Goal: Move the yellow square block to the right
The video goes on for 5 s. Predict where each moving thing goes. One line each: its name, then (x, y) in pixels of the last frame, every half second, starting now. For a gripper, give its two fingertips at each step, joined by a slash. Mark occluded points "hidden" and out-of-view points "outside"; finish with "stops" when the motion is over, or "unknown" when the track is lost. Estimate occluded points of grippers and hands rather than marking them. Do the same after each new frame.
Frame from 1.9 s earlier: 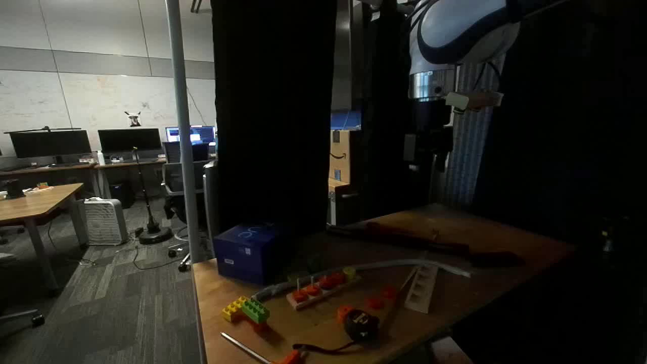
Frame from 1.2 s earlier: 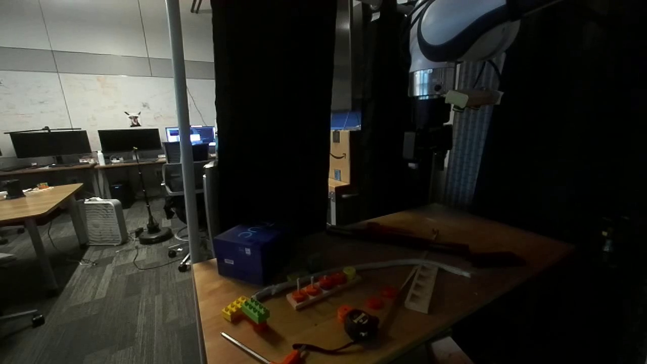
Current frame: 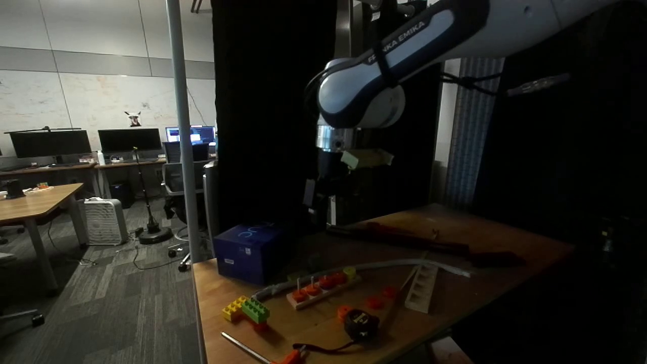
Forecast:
gripper: (341, 213)/(318, 222) (311, 236)/(288, 246) (301, 243)/(281, 254) (301, 249)/(282, 260) (299, 256)/(281, 266) (298, 259)/(279, 270) (301, 261)/(280, 272) (302, 263)/(281, 273) (304, 265)/(282, 276) (304, 267)/(283, 278) (299, 273)/(289, 278)

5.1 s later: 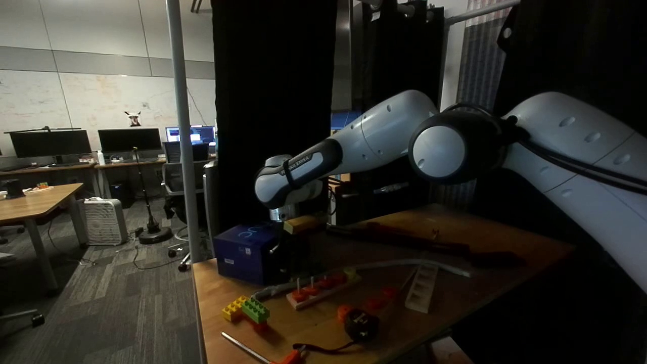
yellow square block: (292, 278) (285, 268) (281, 230) (302, 224) (319, 235) (326, 245) (327, 256) (327, 262) (320, 264) stops
gripper: (299, 273)/(289, 278) (292, 267)/(282, 272) (284, 224)/(273, 228) (308, 218)/(297, 221) (325, 232)/(315, 235) (331, 242)/(321, 245) (331, 254)/(320, 256) (333, 260)/(323, 262) (326, 261)/(315, 263) stops

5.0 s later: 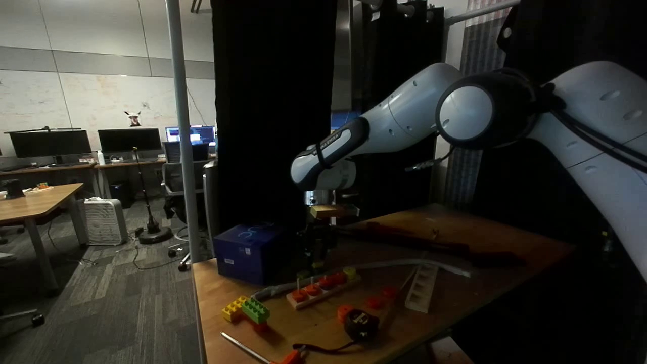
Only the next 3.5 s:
gripper: (323, 261)/(312, 263) (328, 260)/(314, 263) (333, 256)/(309, 261) (323, 231)/(297, 236) (340, 191)/(311, 199) (390, 171)/(359, 181) (441, 174)/(409, 184) (456, 167)/(428, 170)

